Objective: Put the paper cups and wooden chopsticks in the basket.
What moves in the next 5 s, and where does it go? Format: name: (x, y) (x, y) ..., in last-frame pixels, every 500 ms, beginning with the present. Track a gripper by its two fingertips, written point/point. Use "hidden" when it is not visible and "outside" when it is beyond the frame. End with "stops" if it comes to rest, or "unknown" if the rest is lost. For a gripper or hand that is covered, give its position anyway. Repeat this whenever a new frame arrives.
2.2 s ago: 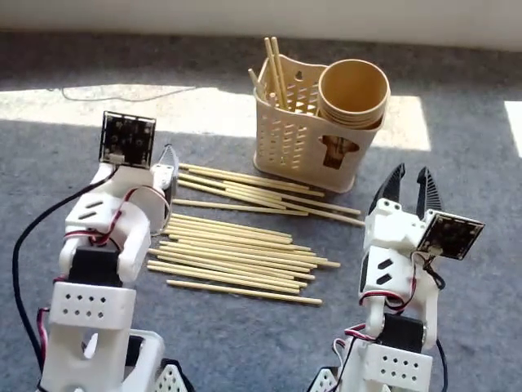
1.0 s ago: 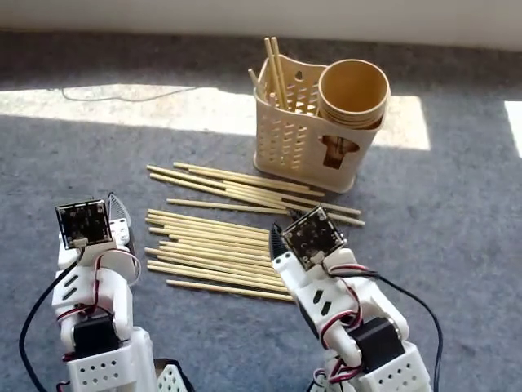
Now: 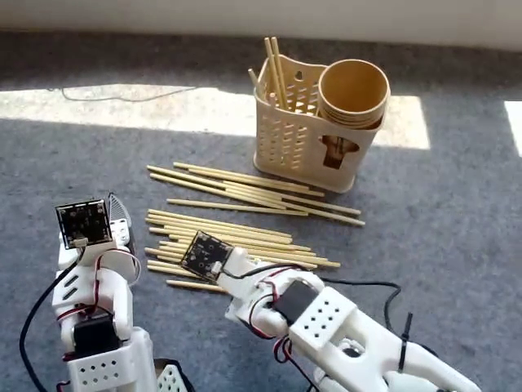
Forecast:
wooden chopstick: (245, 292) (245, 292) (245, 292) (243, 291) (244, 293) (245, 293) (228, 289) (237, 264) (260, 215) (262, 156) (273, 122)
right gripper: (238, 292)/(249, 274) (233, 295)/(242, 277) (228, 298)/(235, 281) (227, 298)/(233, 282) (230, 296)/(234, 286) (231, 295)/(234, 288) (230, 294)/(233, 288) (243, 271)/(247, 266) (260, 222)/(266, 218) (254, 154)/(265, 151) (266, 115)/(277, 114)

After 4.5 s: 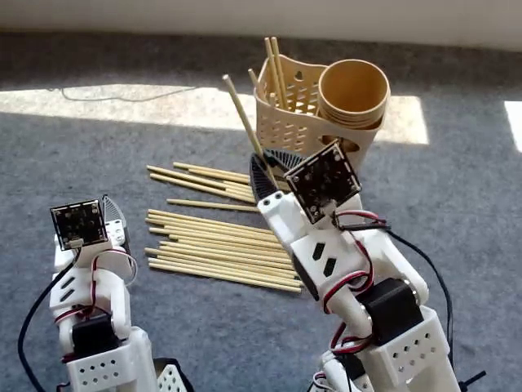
wooden chopstick: (262, 156) (273, 122) (284, 88) (295, 54) (290, 69) (285, 84) (281, 96) stops
left gripper: (80, 202)/(105, 194) (80, 202)/(105, 194) (80, 202)/(105, 194) (80, 202)/(105, 194) (80, 202)/(105, 194) (80, 202)/(105, 194) (79, 202)/(104, 195) (73, 204)/(98, 196) stops
right gripper: (254, 154)/(265, 151) (266, 115)/(277, 114) (277, 77)/(288, 76) (289, 39)/(300, 38) (281, 78)/(296, 74) (273, 116)/(291, 110) (261, 164)/(281, 155) (230, 249)/(245, 235) (216, 275)/(226, 261) (214, 281)/(221, 268) (214, 282)/(219, 271)

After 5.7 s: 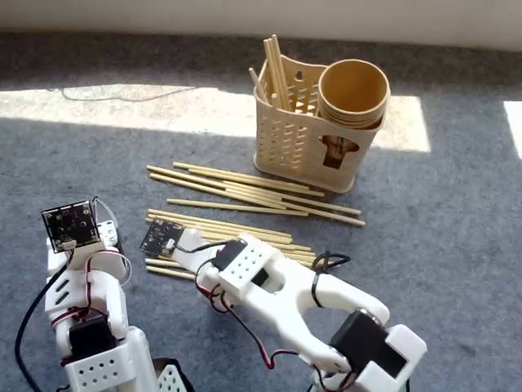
wooden chopstick: (222, 281) (230, 262) (238, 243) (245, 202) (257, 122) (286, 34) (300, 45) (285, 97) stops
right gripper: (214, 283)/(216, 276) (225, 265)/(228, 259) (236, 248)/(241, 243) (244, 205)/(250, 201) (252, 114)/(262, 113) (281, 13)/(292, 14) (300, 17)/(314, 18) (290, 54)/(314, 50) (250, 121)/(271, 111) (212, 211)/(229, 196) (207, 264)/(218, 248)

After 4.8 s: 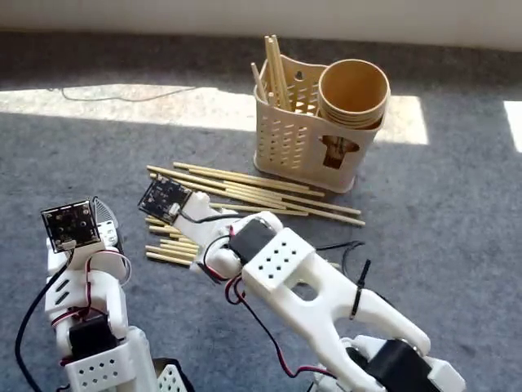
wooden chopstick: (220, 269) (220, 269) (220, 271) (220, 272) (220, 273) (223, 278) (228, 266) (235, 240) (232, 207) (227, 202) (211, 155)
wooden chopstick: (233, 266) (233, 266) (233, 267) (233, 268) (233, 269) (234, 275) (236, 263) (237, 238) (233, 205) (228, 200) (213, 154)
wooden chopstick: (219, 262) (219, 262) (220, 263) (221, 264) (221, 266) (222, 271) (227, 259) (234, 234) (232, 201) (227, 198) (212, 150)
wooden chopstick: (237, 261) (237, 261) (237, 261) (237, 261) (239, 262) (241, 265) (244, 259) (249, 245) (245, 215) (247, 222) (247, 251)
right gripper: (204, 257)/(217, 242) (210, 275)/(219, 258) (212, 276)/(220, 258) (213, 276)/(221, 258) (216, 277)/(223, 258) (220, 280)/(225, 264) (228, 269)/(233, 257) (237, 247)/(244, 238) (235, 218)/(243, 210) (224, 208)/(234, 200) (205, 157)/(217, 149)

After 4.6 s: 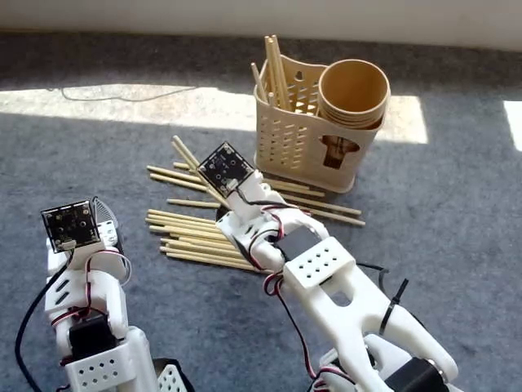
wooden chopstick: (226, 201) (207, 144) (256, 59) (304, 18) (303, 55) (279, 101) stops
wooden chopstick: (228, 199) (209, 142) (258, 58) (305, 17) (316, 55) (309, 101) stops
wooden chopstick: (226, 197) (208, 139) (258, 55) (305, 15) (308, 52) (288, 96) stops
wooden chopstick: (248, 224) (247, 258) (243, 270) stops
left gripper: (70, 204)/(95, 197) (70, 204)/(95, 197) (70, 204)/(95, 197) (70, 204)/(95, 197) (70, 204)/(95, 197) (70, 204)/(95, 197) (70, 204)/(95, 197) (70, 204)/(95, 197) (92, 196)/(114, 192) (131, 203)/(152, 211) (173, 215)/(194, 237)
right gripper: (222, 206)/(232, 198) (201, 145)/(214, 137) (239, 42)/(259, 38) (294, 5)/(311, 6) (313, 19)/(331, 19) (311, 37)/(337, 36) (286, 85)/(298, 82) (318, 169)/(326, 166) (337, 201)/(344, 200) (340, 205)/(347, 203) (341, 205)/(347, 203)

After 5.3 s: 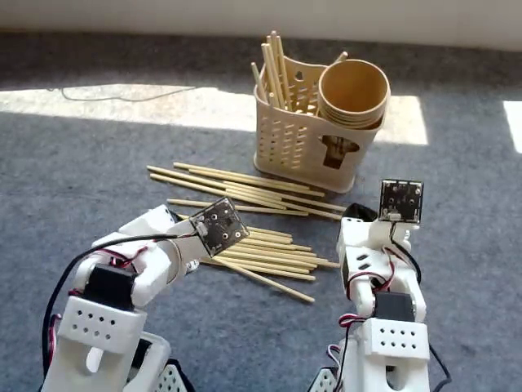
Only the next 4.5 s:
wooden chopstick: (243, 270) (243, 270) (243, 270) (242, 261) (240, 258) (238, 255) stops
wooden chopstick: (235, 261) (235, 261) (235, 261) (233, 256) (224, 266) (217, 274) (218, 274) (218, 275) (217, 274) (214, 273)
wooden chopstick: (241, 266) (241, 266) (241, 266) (239, 259) (231, 269) (225, 277) (225, 275) stops
wooden chopstick: (264, 253) (264, 253) (264, 253) (263, 243) (263, 233) (263, 226) stops
left gripper: (183, 219)/(201, 247) (197, 229)/(206, 261) (214, 237)/(217, 268) (220, 243)/(223, 261) (209, 258)/(212, 273) (201, 269)/(204, 282) (205, 269)/(209, 281) (209, 268)/(213, 280) stops
right gripper: (351, 205)/(356, 203) (368, 206)/(374, 204) stops

